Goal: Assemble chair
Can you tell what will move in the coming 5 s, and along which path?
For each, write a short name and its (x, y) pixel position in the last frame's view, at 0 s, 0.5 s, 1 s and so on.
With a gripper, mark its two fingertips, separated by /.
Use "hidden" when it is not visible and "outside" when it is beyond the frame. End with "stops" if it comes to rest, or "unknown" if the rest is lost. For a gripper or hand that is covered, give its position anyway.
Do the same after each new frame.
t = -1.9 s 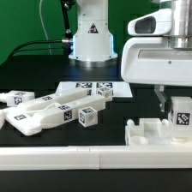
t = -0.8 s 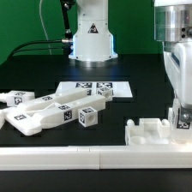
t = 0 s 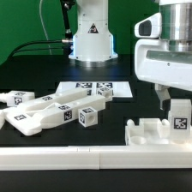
gripper: (171, 110)/outside (166, 112)/outside (174, 113)/(189, 117) (180, 112)/(182, 118) (176, 110)/(190, 120) (166, 110)/outside (164, 114)/outside (174, 113)/(188, 118) (179, 114)/(181, 120) (172, 111)/outside (163, 111)/outside

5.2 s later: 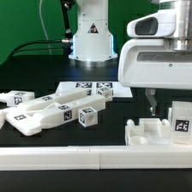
gripper: (163, 114)/outside (173, 115)/outside (172, 113)/(181, 119) (172, 111)/(182, 119) (166, 109)/outside (168, 114)/outside (176, 115)/outside (181, 113)/(188, 119) (182, 113)/(183, 119) (184, 113)/(186, 120) (173, 112)/outside

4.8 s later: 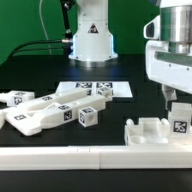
white chair leg: (181, 124) (181, 124) (180, 124) (179, 125) (178, 125) (176, 124) stops
gripper: (177, 111)/outside (166, 113)/outside (161, 117)/outside (170, 117)/(186, 121) (173, 114)/(177, 121) (171, 113)/(170, 122) (140, 93)/(142, 105) (140, 94)/(143, 107) (110, 92)/(131, 100) (107, 95)/(139, 100) (78, 98)/(117, 96)

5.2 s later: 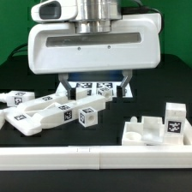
white chair leg: (17, 98) (17, 98) (17, 98) (17, 98) (17, 98) (17, 98) (17, 98) (17, 99) (16, 99) (37, 80) (81, 75)
gripper: (77, 98)/(117, 96) (52, 94)/(86, 90) (41, 91)/(70, 85) (31, 93)/(54, 85) (26, 93)/(45, 84) (9, 95)/(26, 84) (9, 99)/(26, 88) (9, 105)/(23, 95) (12, 101)/(20, 97) (37, 78)/(49, 76) (74, 74)/(87, 74)

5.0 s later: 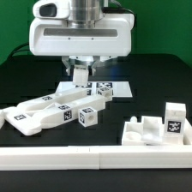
white chair leg: (81, 75) (111, 78) (140, 85) (141, 94) (142, 100) stops
gripper: (74, 74)/(87, 74) (97, 76)/(110, 76) (134, 85)/(147, 85) (136, 95)/(148, 96) (130, 96)/(152, 97) (119, 87)/(148, 91) (126, 94)/(155, 95) (124, 95)/(153, 99) (124, 96)/(153, 100) (126, 95)/(152, 101) (128, 97)/(153, 105)

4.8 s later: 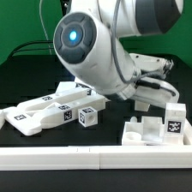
white chair leg: (143, 100) (142, 100) (139, 99) (130, 80) (126, 69) (131, 76) (139, 87) (148, 97) (137, 108) (133, 114) (132, 118)
gripper: (126, 96)/(152, 103) (128, 98)/(150, 105) (132, 100)/(143, 103) (120, 78)/(132, 80) (115, 61)/(128, 62) (115, 56)/(131, 56) (126, 61)/(143, 60) (140, 75)/(159, 74) (124, 83)/(142, 83) (127, 93)/(144, 93) (128, 100)/(145, 100)

